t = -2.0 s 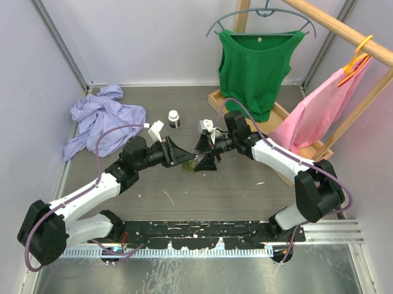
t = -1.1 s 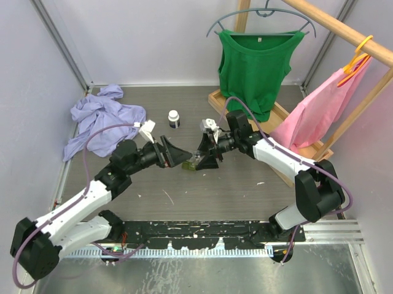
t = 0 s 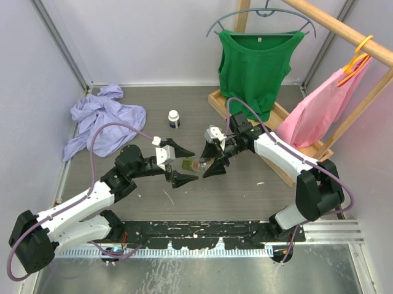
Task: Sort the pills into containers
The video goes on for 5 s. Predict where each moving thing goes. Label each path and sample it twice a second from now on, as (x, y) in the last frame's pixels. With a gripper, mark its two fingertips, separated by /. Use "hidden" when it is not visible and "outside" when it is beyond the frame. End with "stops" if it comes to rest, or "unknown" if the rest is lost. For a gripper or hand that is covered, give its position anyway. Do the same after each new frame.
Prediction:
robot's left gripper: (195, 155)/(198, 177) (197, 159)/(200, 175) (197, 161)/(199, 172) (197, 161)/(200, 170) (192, 160)/(197, 162) (191, 161)/(197, 160) (185, 160)/(197, 157) (186, 155)/(197, 171) (189, 154)/(196, 171) (195, 156)/(198, 166) (195, 158)/(198, 164)

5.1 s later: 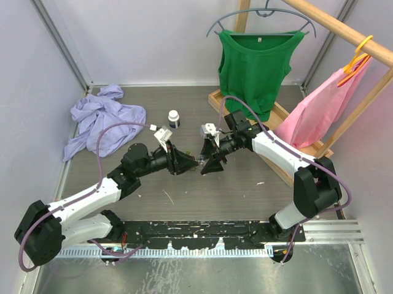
robot's left gripper: (193, 158)/(196, 161) (192, 161)/(196, 158) (188, 162)/(200, 158) (184, 155)/(196, 167) (188, 149)/(197, 171) (189, 152)/(197, 175) (187, 153)/(195, 176) (192, 151)/(199, 170) (193, 153)/(198, 167) (195, 157)/(198, 166) (196, 157)/(198, 164)

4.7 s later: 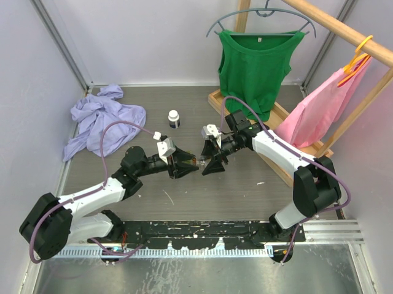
robot's left gripper: (195, 157)/(198, 166) (196, 157)/(200, 161) (193, 160)/(198, 158) (190, 160)/(200, 158) (178, 155)/(192, 165) (188, 147)/(197, 169) (191, 146)/(197, 166) (195, 152)/(199, 165) (197, 156)/(199, 164) (196, 157)/(199, 162) (193, 159)/(198, 156)

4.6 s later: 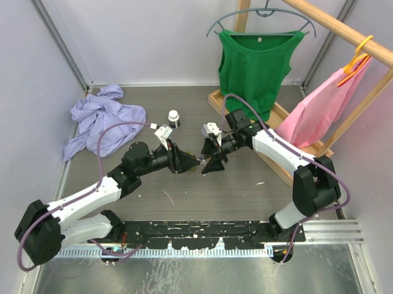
clear pill bottle: (203, 159) (204, 159) (204, 159) (204, 159) (203, 159) (202, 159) (202, 159) (203, 159) (203, 158) (204, 158) (203, 148)
orange-lined bottle cap: (196, 160) (196, 160) (197, 159) (197, 159) (196, 160) (194, 159) (194, 159) (194, 159) (195, 159) (194, 159) (180, 163)
robot's left gripper: (195, 158)/(199, 161) (194, 159)/(199, 156) (194, 160)/(198, 155) (194, 161)/(199, 155) (192, 164)/(202, 156) (184, 163)/(196, 174) (187, 146)/(196, 167) (196, 152)/(200, 167) (196, 154)/(199, 162) (193, 156)/(197, 158) (181, 160)/(185, 156)

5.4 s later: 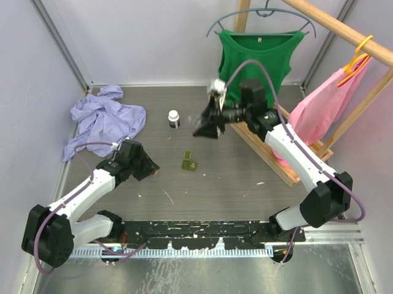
clear pill bottle: (197, 121) (214, 74) (211, 114) (209, 151) (211, 154) (211, 156) (209, 157) (198, 160) (196, 160) (196, 160) hidden
orange-lined bottle cap: (154, 172) (146, 174) (143, 176) stops
robot's left gripper: (150, 172)/(157, 167) (141, 174)/(148, 169) (135, 177)/(145, 170) (142, 168)/(156, 160) (168, 173)/(171, 171) (177, 166)/(181, 164) (179, 171)/(183, 169) (154, 163)/(167, 161) (118, 156)/(141, 156) (109, 159)/(134, 162) (100, 160)/(126, 162)
robot's right gripper: (194, 133)/(195, 122) (202, 90)/(202, 78) (204, 124)/(206, 109) (208, 163)/(208, 151) (210, 165)/(211, 154) (211, 168)/(211, 157) (210, 168)/(211, 157) (203, 166)/(201, 155) (202, 168)/(199, 157) stops

